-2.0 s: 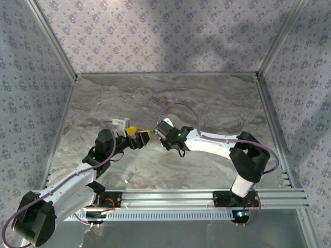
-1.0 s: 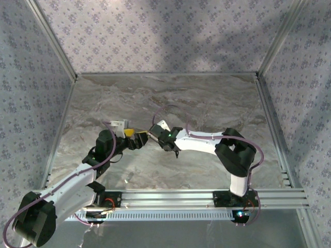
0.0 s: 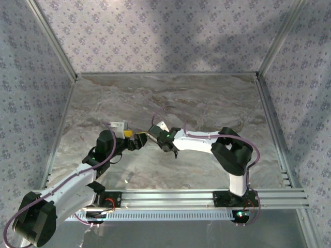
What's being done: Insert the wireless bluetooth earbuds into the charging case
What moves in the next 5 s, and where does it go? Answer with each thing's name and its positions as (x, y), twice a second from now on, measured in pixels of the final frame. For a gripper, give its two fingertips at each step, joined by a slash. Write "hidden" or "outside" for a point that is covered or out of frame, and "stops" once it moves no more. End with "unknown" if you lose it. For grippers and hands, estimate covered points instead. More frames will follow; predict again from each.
robot's left gripper: (133, 132)/(146, 134) (133, 133)/(146, 134) (132, 133)/(146, 134) (133, 132)/(146, 134) (136, 132)/(148, 134) (146, 136)/(159, 145) (150, 136)/(164, 147) (140, 133)/(156, 138) (123, 140)/(138, 136) (116, 140)/(129, 133) (111, 138)/(123, 132)
robot's right gripper: (169, 140)/(171, 139) (169, 141)/(171, 139) (168, 142)/(172, 139) (168, 142)/(173, 139) (165, 141)/(170, 138) (183, 140)/(195, 138) (187, 139)/(199, 140) (179, 147)/(192, 145) (169, 161)/(181, 155) (139, 173)/(151, 163) (124, 183)/(134, 172)

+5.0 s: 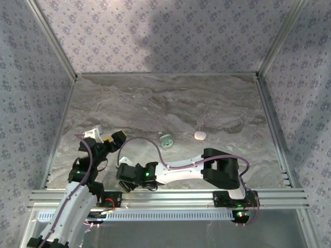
robot's right gripper: (124, 183)/(135, 172) (126, 183)/(135, 173) (127, 181)/(136, 172) (132, 172)/(141, 164) (137, 166)/(145, 158) (142, 164)/(152, 157) (140, 166)/(147, 162) (139, 167)/(145, 164) (135, 166)/(143, 160) (136, 166)/(144, 160) (140, 162)/(147, 157)

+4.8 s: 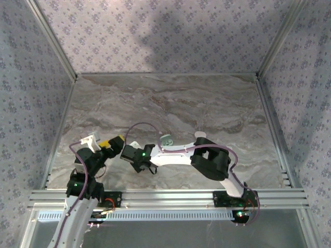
robot's left gripper: (109, 141)/(121, 136) (109, 141)/(121, 136) (110, 141)/(121, 136) (110, 140)/(121, 136) (116, 140)/(127, 135) (121, 140)/(131, 135) stops
robot's right gripper: (139, 164)/(146, 158) (144, 160)/(152, 155) (149, 158)/(156, 154) (153, 158)/(160, 155) (154, 162)/(161, 156) (152, 171)/(155, 163) (153, 169)/(153, 161) (153, 170)/(153, 161) (152, 168)/(152, 161) (151, 164)/(151, 162) (156, 158)/(156, 157)

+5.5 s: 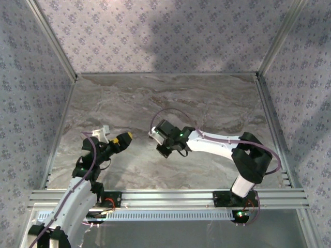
robot's left gripper: (121, 139)/(131, 134) (133, 143)/(145, 142) (143, 142)/(155, 146) (134, 137)/(147, 142) stops
robot's right gripper: (160, 148)/(161, 148) (171, 142)/(172, 142) (170, 139)/(171, 139) (164, 141)/(165, 140) (162, 143)/(164, 143) stops

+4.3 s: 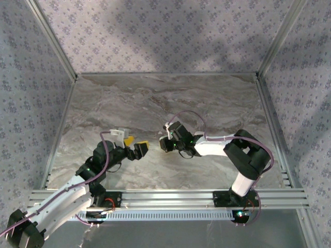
robot's left gripper: (134, 138)/(147, 142) (134, 138)/(147, 142) (134, 138)/(147, 142) (134, 138)/(148, 142) (138, 140)/(150, 144) (139, 141)/(152, 145) (141, 139)/(154, 141) (149, 128)/(163, 131) (153, 132)/(166, 135) (155, 130)/(168, 132) (158, 132)/(165, 132)
robot's right gripper: (161, 143)/(163, 143) (161, 144)/(164, 143) (161, 142)/(164, 141) (161, 138)/(166, 136) (176, 135)/(187, 133) (187, 135)/(201, 134) (185, 141)/(198, 140) (183, 142)/(196, 140) (183, 140)/(194, 139) (177, 148)/(179, 148) (175, 148)/(175, 148)

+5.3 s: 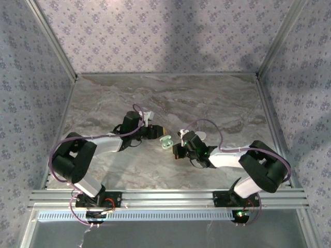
robot's left gripper: (161, 131)/(165, 131) (161, 132)/(165, 132) (163, 133)/(167, 132) (166, 134)/(170, 134) (166, 134)/(170, 134) (155, 130)/(163, 130) (139, 125)/(153, 126) stops
robot's right gripper: (173, 148)/(173, 148) (172, 147)/(172, 147) (171, 146)/(171, 146) (171, 146)/(171, 146) (171, 145)/(171, 145) (170, 141)/(177, 140) (169, 139)/(183, 136) (160, 144)/(174, 138) (160, 144)/(170, 138) (162, 144)/(172, 139) (166, 140)/(175, 137)

